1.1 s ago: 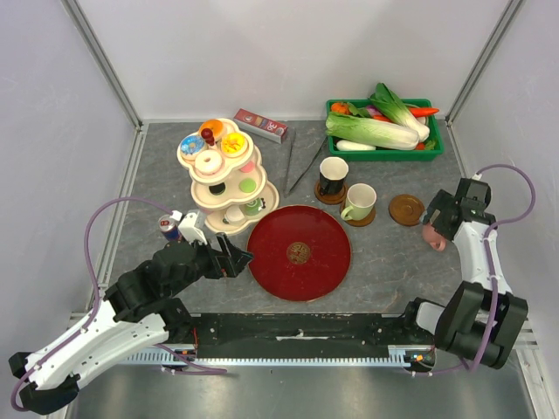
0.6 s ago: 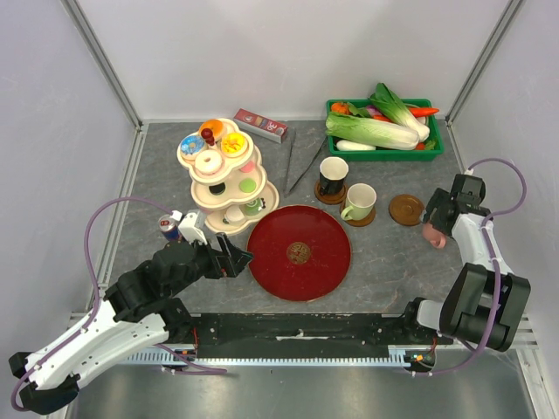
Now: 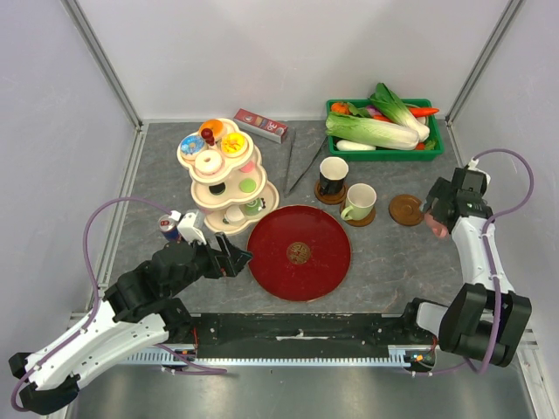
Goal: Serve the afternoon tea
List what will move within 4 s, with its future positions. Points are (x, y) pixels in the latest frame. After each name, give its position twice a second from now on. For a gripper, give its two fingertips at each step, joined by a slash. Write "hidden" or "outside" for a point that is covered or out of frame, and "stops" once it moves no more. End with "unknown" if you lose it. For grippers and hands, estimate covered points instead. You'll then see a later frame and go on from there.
pink mug: (441, 215) (421, 200) (414, 200) stops
robot's left gripper: (228, 254)/(251, 253) (226, 253)/(249, 252) (226, 253)/(249, 253) (225, 254)/(248, 253) (224, 254)/(247, 254) (223, 256)/(246, 255) (221, 256)/(244, 255) (219, 259)/(243, 257) (216, 263)/(240, 259)
robot's right gripper: (427, 209)/(453, 223) (409, 191)/(433, 208) (401, 195)/(422, 212) (400, 196)/(421, 213) (400, 192)/(423, 211) (405, 185)/(429, 205) (402, 182)/(431, 198) (383, 215)/(411, 225) (389, 221)/(417, 231)

